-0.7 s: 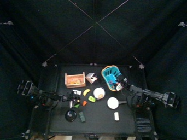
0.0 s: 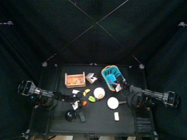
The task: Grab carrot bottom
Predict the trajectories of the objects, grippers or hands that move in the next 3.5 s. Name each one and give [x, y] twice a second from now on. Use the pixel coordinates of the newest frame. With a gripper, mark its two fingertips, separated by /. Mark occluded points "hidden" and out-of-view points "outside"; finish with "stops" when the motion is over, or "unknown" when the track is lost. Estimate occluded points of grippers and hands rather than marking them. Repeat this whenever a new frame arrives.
robot's left gripper: [83, 102]/[84, 108] [83, 101]/[85, 106] [84, 101]/[85, 106] [82, 97]/[85, 102] [83, 101]/[86, 106] [85, 101]/[88, 107] stops
robot's right gripper: [110, 86]/[114, 82] [109, 88]/[112, 85] [109, 95]/[112, 92] [110, 96]/[112, 92] stops

